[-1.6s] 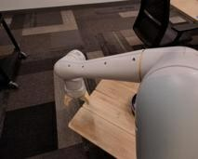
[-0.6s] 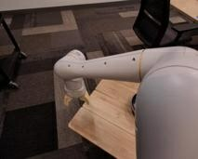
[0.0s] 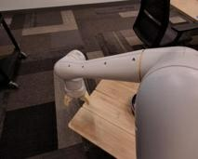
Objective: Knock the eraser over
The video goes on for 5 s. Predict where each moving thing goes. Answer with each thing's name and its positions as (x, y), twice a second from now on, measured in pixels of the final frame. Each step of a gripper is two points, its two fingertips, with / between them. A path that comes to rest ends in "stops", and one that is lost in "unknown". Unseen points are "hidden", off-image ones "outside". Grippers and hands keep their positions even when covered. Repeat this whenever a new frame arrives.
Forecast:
robot's right gripper: (69, 104)/(89, 102) (69, 104)/(89, 102) (69, 104)/(89, 102) (74, 103)/(93, 102) (83, 94)/(101, 92) (88, 81)/(105, 78) (90, 80)/(107, 77) (94, 73)/(110, 70) (99, 65)/(114, 62) (105, 64)/(118, 61) (108, 65)/(122, 63)

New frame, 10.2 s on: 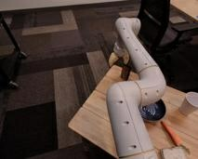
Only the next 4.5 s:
robot's right gripper: (112, 67)/(125, 64) (110, 66)/(124, 63) (110, 66)/(124, 63) (110, 66)/(124, 63) (112, 59)/(127, 59) (121, 59)/(135, 65) (121, 59)/(135, 66) (123, 63)/(137, 69) (121, 59)/(135, 65) (121, 62)/(134, 68)

